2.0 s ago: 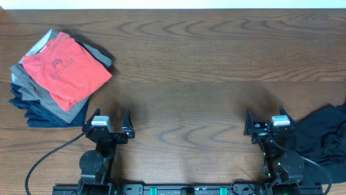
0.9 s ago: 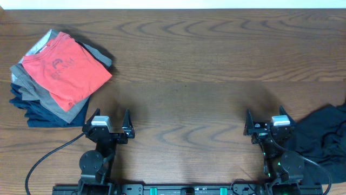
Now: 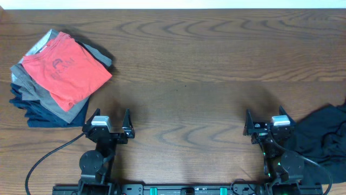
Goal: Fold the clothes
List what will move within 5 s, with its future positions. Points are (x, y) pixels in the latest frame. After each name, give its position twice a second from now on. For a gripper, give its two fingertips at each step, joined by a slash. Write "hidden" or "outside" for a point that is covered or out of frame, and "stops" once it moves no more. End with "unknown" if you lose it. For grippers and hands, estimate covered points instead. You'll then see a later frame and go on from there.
black t-shirt: (322, 144) (322, 144) (322, 144) (322, 144) (319, 142) (278, 112) (258, 102) (248, 98) (248, 98) (248, 98) (236, 96)
robot's left gripper: (100, 110)/(128, 110) (103, 117)/(130, 117) (101, 119)/(129, 118) (105, 125)/(131, 123) (105, 125)/(131, 123) (105, 119)/(132, 116) (105, 115)/(132, 113) (119, 111)/(143, 109) (146, 117)/(166, 114) (181, 116)/(200, 120) (191, 116)/(191, 116)
robot's right gripper: (248, 110)/(278, 107) (247, 114)/(276, 113) (250, 117)/(278, 118) (251, 129)/(278, 133) (257, 130)/(260, 131) (224, 78)/(224, 78) (203, 85)/(224, 84) (251, 104)/(275, 113) (265, 119)/(289, 135) (267, 121)/(291, 137) (267, 121)/(291, 138)

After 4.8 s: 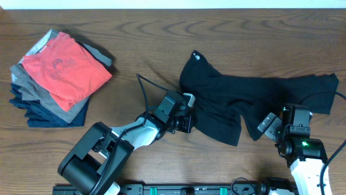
black t-shirt: (249, 99) (217, 92) (194, 89) (185, 89) (185, 89) (178, 94) (167, 101) (165, 103) (165, 103) (166, 102) (172, 99)
robot's left gripper: (196, 121)/(197, 121) (151, 81)/(151, 81) (129, 113)/(147, 102) (144, 124)/(164, 117) (156, 120)/(173, 114) (159, 130)/(159, 130) (138, 135)/(138, 135) stops
robot's right gripper: (267, 121)/(291, 138) (267, 122)/(291, 138) (267, 122)/(291, 138) (266, 122)/(290, 138) (266, 121)/(290, 138) (266, 122)/(289, 138) (249, 123)/(272, 137) (233, 127)/(252, 137) (231, 142)/(237, 145) (233, 124)/(233, 124) (250, 71)/(263, 79)

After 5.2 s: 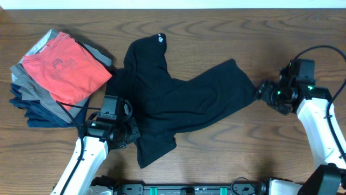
black t-shirt: (172, 99) (172, 99) (172, 99) (171, 98) (168, 97) (170, 96) (175, 95) (180, 93) stops
robot's left gripper: (137, 134)/(138, 134) (137, 134)/(138, 133) (137, 133)/(138, 133) (137, 133)/(138, 133) (137, 132)/(138, 132) (137, 132)/(138, 132) (157, 106)/(157, 106) (157, 82)/(158, 82) (158, 80)/(158, 80) (153, 81)/(154, 81) (149, 84)/(150, 84)
robot's right gripper: (256, 94)/(272, 104) (248, 101)/(264, 110) (242, 96)/(250, 100) (254, 115)/(254, 115) (252, 84)/(259, 89) (258, 101)/(270, 107) (258, 100)/(270, 106) (236, 99)/(250, 103) (224, 104)/(241, 102) (246, 98)/(263, 108) (253, 89)/(269, 102)

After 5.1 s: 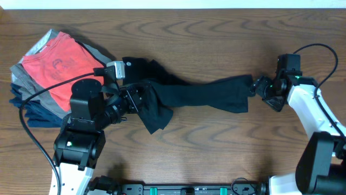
black t-shirt: (182, 93) (181, 92) (181, 92) (182, 93) (186, 95) (204, 94) (220, 96) (221, 65) (218, 47) (210, 58) (213, 82)
robot's left gripper: (148, 83)/(149, 83) (143, 81)/(144, 81) (143, 82)/(143, 82) (140, 85)/(141, 85) (135, 98)/(135, 98) (121, 92)/(122, 92) (121, 76)/(122, 76) (147, 30)/(148, 30) outside (146, 82)/(146, 82) (150, 131)/(150, 131)
robot's right gripper: (251, 89)/(267, 101) (245, 89)/(257, 98) (246, 92)/(252, 97) (248, 93)/(248, 93) (272, 85)/(272, 85) (311, 73)/(311, 73) (340, 63)/(340, 63) (319, 12)/(319, 12) outside (313, 71)/(313, 71) (309, 116)/(309, 116)

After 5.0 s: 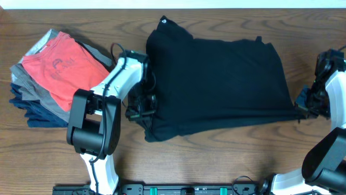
black t-shirt: (214, 83) (214, 94) (211, 86) (210, 82) stops
robot's left gripper: (149, 133)/(150, 133) (147, 134)/(148, 134) (151, 111)/(151, 111) (148, 97)/(149, 97) (150, 93)/(151, 93) (145, 90)/(158, 88) (138, 114)/(151, 112) (148, 118)/(157, 116) (148, 116)/(154, 115) (152, 112)/(152, 112) (153, 86)/(153, 86)
robot's right gripper: (309, 118)/(309, 118) (305, 129)/(305, 129) (299, 104)/(299, 104) (296, 95)/(296, 95) (293, 91)/(295, 93) (288, 96)/(292, 99) (286, 99)/(291, 103) stops

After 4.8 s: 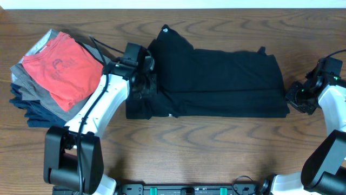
black t-shirt: (210, 80) (210, 80) (210, 80) (210, 80) (208, 81) (207, 82) (209, 91) (213, 100) stops
robot's left gripper: (154, 88)/(155, 88) (144, 86)/(147, 86) (145, 90)/(146, 90) (158, 83)/(158, 83) (143, 92)/(144, 92) (141, 101)/(149, 98) (135, 116)/(144, 113) (132, 127)/(137, 126) (129, 78)/(151, 75) (146, 58)/(165, 55) (157, 66)/(165, 63)
robot's right gripper: (286, 99)/(292, 103) (286, 99)/(292, 103) (285, 98)/(292, 104) (285, 98)/(292, 104) (285, 99)/(292, 105) (278, 100)/(286, 105) (277, 115)/(286, 121) (288, 131)/(298, 139) (287, 101)/(303, 115) (278, 99)/(294, 111) (278, 99)/(294, 110)

